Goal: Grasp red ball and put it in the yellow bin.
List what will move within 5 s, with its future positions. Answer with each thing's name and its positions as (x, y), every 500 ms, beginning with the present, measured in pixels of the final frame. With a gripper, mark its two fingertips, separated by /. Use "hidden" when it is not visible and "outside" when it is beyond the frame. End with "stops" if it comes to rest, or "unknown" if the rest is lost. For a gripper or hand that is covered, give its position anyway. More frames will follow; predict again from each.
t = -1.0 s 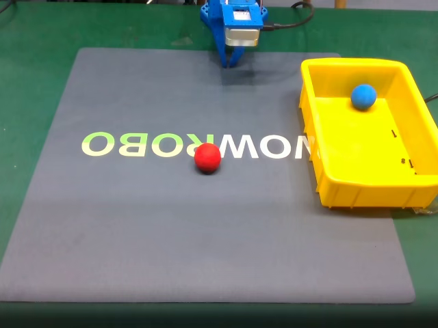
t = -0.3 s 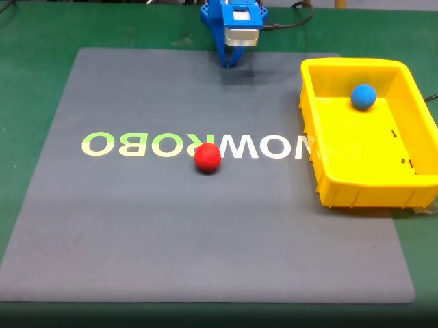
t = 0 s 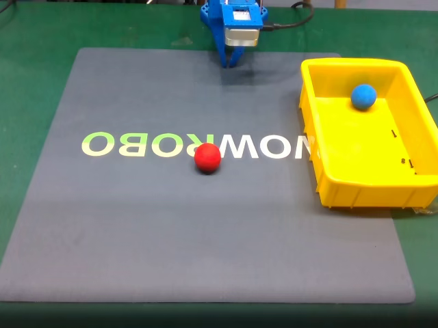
red ball: (207, 157) (207, 157) (207, 157) (207, 157) (207, 157) (207, 157) (206, 157) (204, 153) (243, 119) (364, 66) (391, 69)
blue robot gripper: (224, 67)/(231, 67) (211, 56)/(239, 59) (198, 45)/(247, 50) (188, 92)/(239, 96) (183, 133)/(234, 137) (182, 154)/(231, 158) (186, 166)/(229, 169) (192, 165)/(215, 167) (231, 133)/(257, 134) (352, 84)/(380, 78) (381, 88)/(408, 81)

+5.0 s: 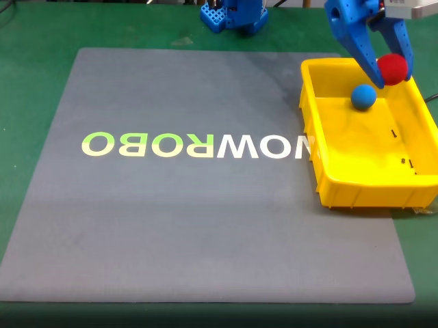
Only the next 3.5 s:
red ball: (391, 69) (390, 91) (389, 112) (389, 130) stops
blue robot gripper: (381, 88)/(408, 81) (332, 72)/(352, 67) (283, 55)/(296, 53) (240, 48)/(248, 47) (225, 69)/(232, 69) (221, 68)/(229, 68) stops

